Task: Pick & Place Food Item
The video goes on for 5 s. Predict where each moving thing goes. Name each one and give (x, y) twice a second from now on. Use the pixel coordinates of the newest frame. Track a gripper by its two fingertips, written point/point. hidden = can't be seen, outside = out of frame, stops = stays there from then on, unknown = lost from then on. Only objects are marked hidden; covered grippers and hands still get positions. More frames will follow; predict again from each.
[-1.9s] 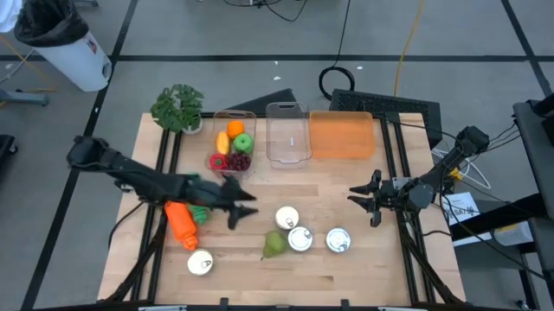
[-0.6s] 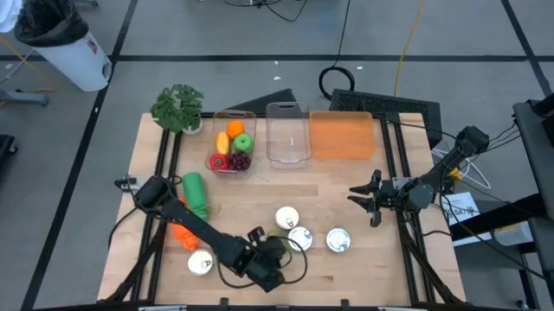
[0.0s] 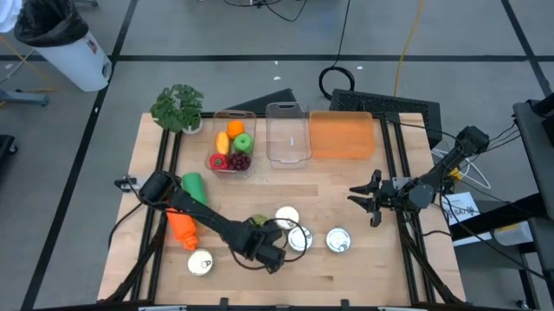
green pear: (258, 225) (261, 223) (265, 221) (271, 219) (272, 210) (273, 207) (273, 203) (272, 198) (272, 195) (268, 186) (252, 152)
robot's left gripper: (264, 238)/(274, 251) (246, 229)/(258, 236) (254, 223)/(266, 229) (262, 222)/(272, 230) (263, 208)/(278, 219) (264, 199)/(279, 211) (262, 197)/(276, 209) (261, 194)/(274, 207) (264, 196)/(271, 203) (260, 188)/(267, 195) (246, 157)/(254, 163)

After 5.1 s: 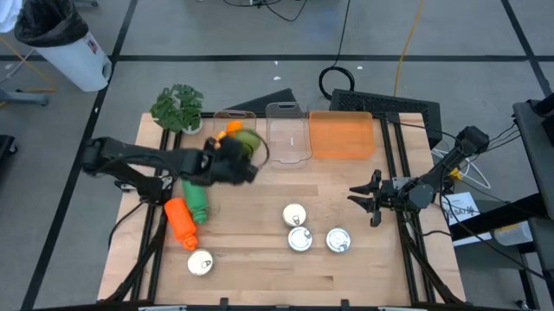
green pear: (247, 142) (245, 135) (244, 129) (244, 125) stops
robot's left gripper: (241, 145)/(250, 150) (236, 120)/(245, 125) (238, 129)/(246, 133) (236, 129)/(245, 132) (234, 129)/(246, 134) (230, 117)/(245, 124) (216, 121)/(229, 132) (205, 137)/(215, 151) (198, 147)/(201, 162) (210, 160)/(212, 176) (215, 164)/(217, 181)

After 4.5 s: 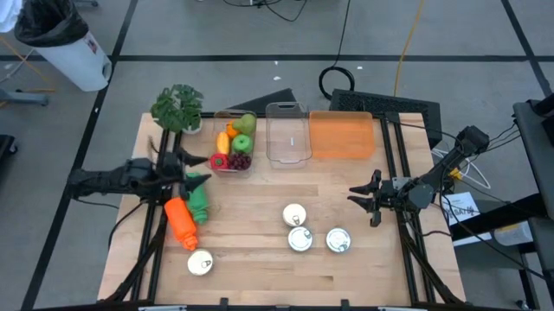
can with silver lid: (338, 240) (338, 240) (338, 240) (338, 240) (338, 240) (337, 239) (327, 224) (314, 205) (302, 189) (296, 186) (296, 186)
robot's right gripper: (350, 195)/(350, 189) (350, 195)/(351, 189) (352, 191)/(353, 186) (354, 228)/(347, 211) (333, 235)/(335, 217) (338, 227)/(343, 212) (341, 218)/(345, 203) (342, 207)/(348, 193) (340, 206)/(346, 192) (316, 215)/(319, 199) (300, 212)/(305, 198)

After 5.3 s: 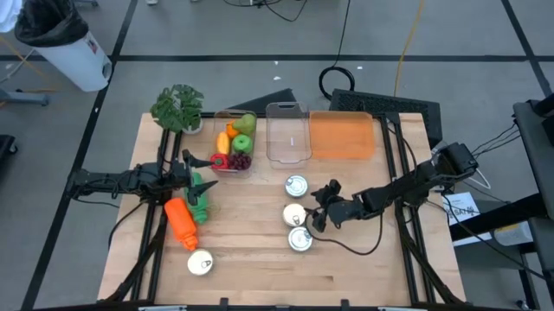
blue-labelled can with pale gold lid: (293, 215) (293, 215) (293, 215) (297, 215) (304, 212) (308, 210) (315, 208) (326, 202) (334, 188) (342, 174) (346, 165)
robot's right gripper: (301, 208)/(308, 194) (300, 213)/(306, 199) (300, 214)/(305, 200) (300, 210)/(307, 197) (313, 202)/(321, 190) (323, 200)/(331, 190) (328, 202)/(337, 193) (339, 201)/(348, 191) (354, 192)/(363, 182) (359, 187)/(369, 177) (361, 186)/(370, 177)

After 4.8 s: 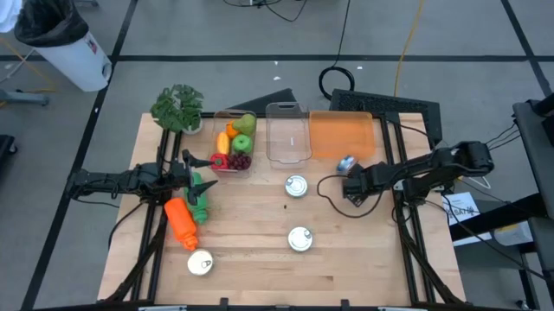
robot's right gripper: (360, 186)/(369, 177) (357, 187)/(365, 177) (348, 178)/(352, 165) (346, 175)/(349, 160) (336, 185)/(338, 170) (331, 179)/(337, 165) (340, 170)/(354, 165) (335, 168)/(349, 166) (334, 176)/(348, 172) (338, 179)/(351, 174) (339, 167)/(353, 162)

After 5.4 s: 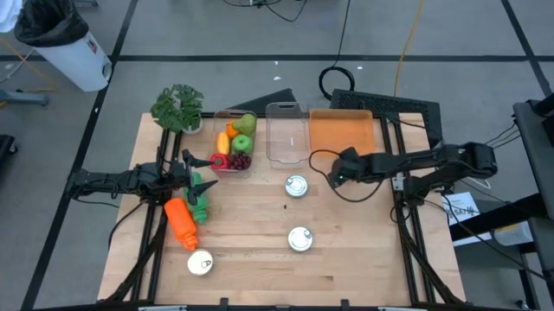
blue-labelled can with pale gold lid: (342, 166) (338, 166) (332, 166) (316, 167) (301, 165) (288, 162) (287, 156) (287, 153) (286, 153) (282, 146) (274, 129)
robot's left gripper: (215, 163)/(218, 181) (215, 163)/(218, 181) (215, 163)/(218, 181) (214, 161)/(216, 179) (209, 152)/(211, 166) (227, 152)/(230, 170) (263, 142)/(261, 161) (283, 145)/(281, 162) (285, 150)/(283, 161) (275, 126)/(278, 138) (274, 121)/(277, 131)
robot's right gripper: (335, 169)/(349, 162) (333, 165)/(344, 160) (322, 174)/(329, 169) (318, 177)/(322, 167) (307, 174)/(311, 164) (292, 168)/(292, 157) (291, 159)/(290, 149) (291, 160)/(290, 149) (291, 160)/(290, 150) (301, 167)/(300, 154) (307, 166)/(306, 154)

